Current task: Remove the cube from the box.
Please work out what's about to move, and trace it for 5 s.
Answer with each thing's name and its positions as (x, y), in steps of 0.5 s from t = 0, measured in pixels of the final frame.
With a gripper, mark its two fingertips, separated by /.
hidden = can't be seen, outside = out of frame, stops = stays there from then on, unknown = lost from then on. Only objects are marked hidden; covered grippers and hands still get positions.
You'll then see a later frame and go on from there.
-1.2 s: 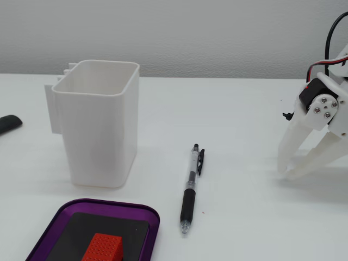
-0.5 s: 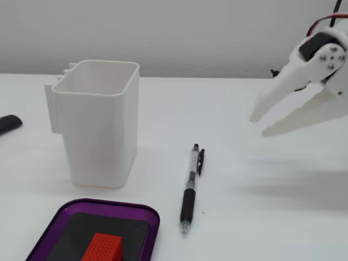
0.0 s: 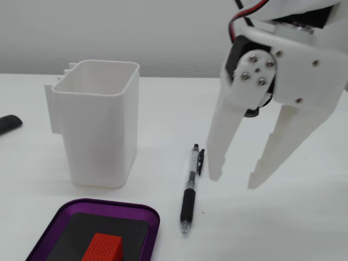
red block: (102, 258) (102, 258) (102, 258) (102, 258) (109, 260) (114, 259) (113, 244) (114, 183) (204, 165) (279, 213) (267, 225)
white robot gripper: (214, 179)/(251, 188) (109, 217)/(161, 231) (62, 240)/(126, 256) (71, 249)/(128, 260) (90, 253)/(130, 260) (97, 251)/(134, 258) (97, 234)/(134, 241) (98, 169)/(138, 174) (182, 149)/(222, 153) (262, 202)/(293, 198) (249, 214)/(284, 213)

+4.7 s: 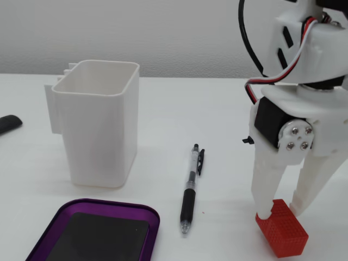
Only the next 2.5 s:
red block: (282, 228) (257, 223) (251, 222) stops
white robot gripper: (264, 218)/(295, 215) (238, 212)/(277, 212) (212, 117)/(260, 134) (237, 90)/(269, 120) (256, 106)/(276, 132) (272, 150)/(283, 163)

